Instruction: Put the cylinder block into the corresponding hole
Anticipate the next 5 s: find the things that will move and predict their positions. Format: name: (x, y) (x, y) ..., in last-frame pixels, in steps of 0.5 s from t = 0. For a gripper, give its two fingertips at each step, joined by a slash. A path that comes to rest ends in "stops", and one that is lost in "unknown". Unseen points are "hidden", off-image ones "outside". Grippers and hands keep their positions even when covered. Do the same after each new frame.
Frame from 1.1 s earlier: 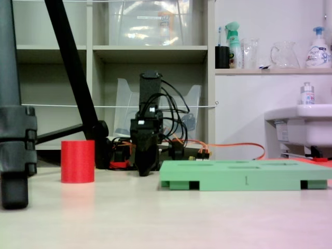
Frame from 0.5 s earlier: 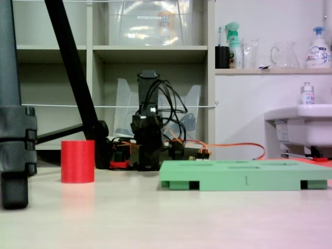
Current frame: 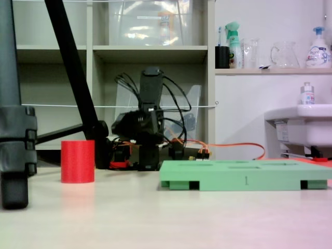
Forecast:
red cylinder block: (78, 161) (78, 161) (78, 161) (88, 154) (133, 116) (174, 131) (193, 146) (196, 155) (196, 160) stops
gripper: (119, 143)/(140, 140) (93, 161)/(124, 159) (58, 153)/(89, 151) (61, 157)/(87, 155) (118, 111)/(149, 109) (184, 122)/(212, 121) (181, 142)/(209, 141) (186, 153)/(213, 151) (184, 114)/(214, 114) (153, 75)/(161, 97) (150, 146)/(149, 165)

